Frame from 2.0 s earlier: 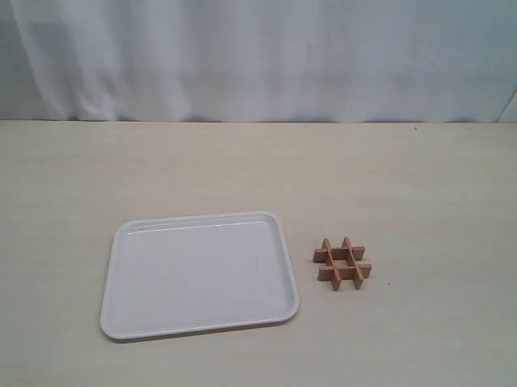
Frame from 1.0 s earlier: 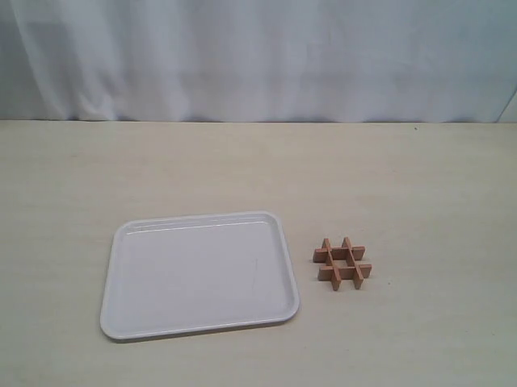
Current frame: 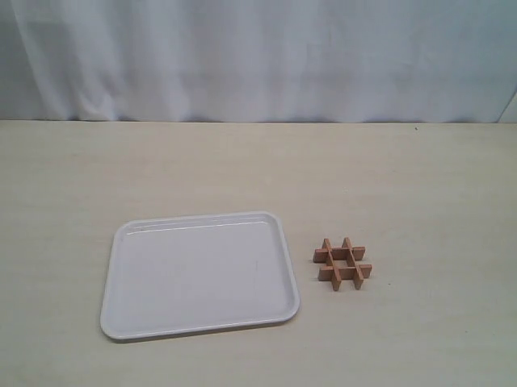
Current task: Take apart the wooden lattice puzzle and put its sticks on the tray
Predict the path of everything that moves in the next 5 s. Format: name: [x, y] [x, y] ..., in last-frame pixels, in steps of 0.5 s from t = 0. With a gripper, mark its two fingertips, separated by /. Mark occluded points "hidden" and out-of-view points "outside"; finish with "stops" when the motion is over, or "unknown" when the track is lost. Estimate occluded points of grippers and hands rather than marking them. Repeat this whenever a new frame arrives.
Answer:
notched wooden stick: [353, 263] [353, 263] [353, 263] [353, 263] [353, 263] [353, 263] hidden hidden hidden hidden [347, 231]
robot's right gripper: outside outside outside [448, 169]/[451, 170] [382, 271]/[386, 270] [350, 282]/[371, 279] [346, 293]/[367, 290] [342, 287]/[362, 285] [349, 286]/[354, 286] [351, 281]/[356, 281] [355, 258]/[360, 258]

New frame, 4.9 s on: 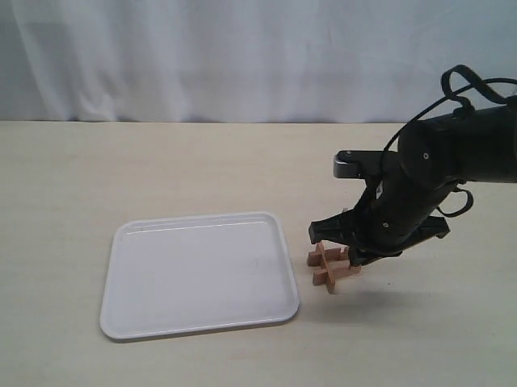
notched wooden stick: [351, 233] [333, 223] [323, 217] hidden hidden hidden hidden hidden [258, 238] stops
robot's right gripper: [354, 260]/[359, 260] [359, 258]/[364, 258] [285, 238]/[289, 237] [231, 243]/[236, 242] [230, 256]/[234, 255] [235, 257]/[240, 256] [260, 262]/[264, 260] [266, 257]/[270, 255] [256, 261]/[283, 250] [285, 224]/[315, 210] [373, 288]/[377, 286]

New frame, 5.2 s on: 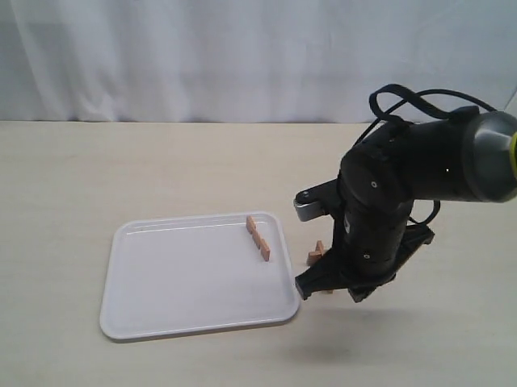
notched wooden stick: [326, 267] [326, 267] hidden hidden [319, 267] [321, 248] [305, 220] hidden hidden hidden hidden
robot's right gripper: [355, 295]/[358, 294] [325, 282]/[343, 275] [325, 289]/[344, 285] [321, 298]/[339, 293] [327, 295]/[332, 294] [328, 278]/[333, 277] [312, 255]/[317, 254] [241, 249]/[246, 247] [242, 282]/[247, 280] [237, 282]/[241, 280] [233, 283]/[244, 279]

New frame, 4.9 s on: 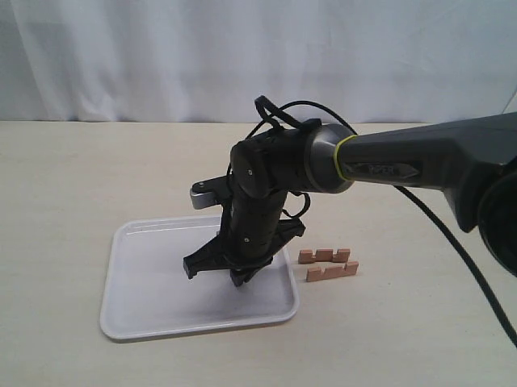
notched wooden stick: [332, 272] [332, 272] [332, 272] [332, 272] [332, 272] [332, 272] [332, 273] [332, 273] [338, 257] [343, 290] [320, 249]
robot's right gripper: [236, 282]/[242, 280] [213, 267]/[244, 258] [256, 245]/[286, 228] [345, 249]/[374, 233] [371, 255]/[393, 235] [360, 283]/[370, 256] [350, 294]/[358, 267] [350, 294]/[358, 267] [352, 285]/[355, 274] [369, 311]/[370, 307] [342, 280]/[345, 277]

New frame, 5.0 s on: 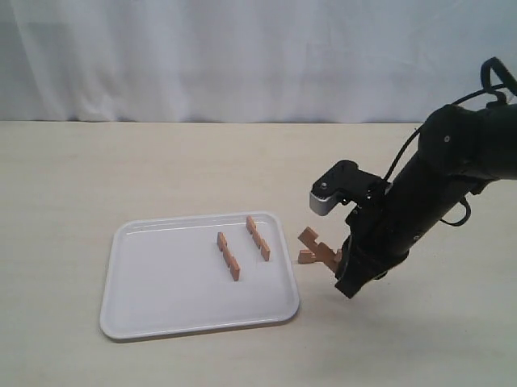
notched wooden stick: [320, 249] [304, 238] [288, 219] [222, 220] hidden hidden hidden [197, 268] stops
robot's right gripper: [342, 280]/[345, 277] [322, 272]/[325, 269] [295, 252]/[298, 251] [233, 265]/[236, 262] [211, 286]/[215, 282] [204, 291]/[208, 288] [213, 296]/[217, 293] [207, 298]/[221, 289] [194, 290]/[217, 277] [259, 229]/[277, 212] [322, 244]/[328, 224]

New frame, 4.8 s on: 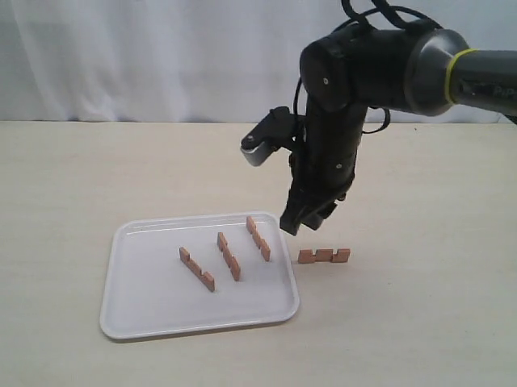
notched wooden stick: [324, 256] [324, 256] [324, 256] [320, 243] [274, 238] [198, 263] [162, 289] stops
robot's right gripper: [307, 226]/[320, 208] [326, 255]/[327, 233] [325, 265]/[325, 251] [334, 253]/[334, 250] [297, 238]/[300, 236] [176, 274]/[178, 271] [163, 303]/[165, 300] [154, 294]/[163, 285] [143, 300]/[170, 276] [170, 231]/[173, 228] [313, 236]/[316, 234]

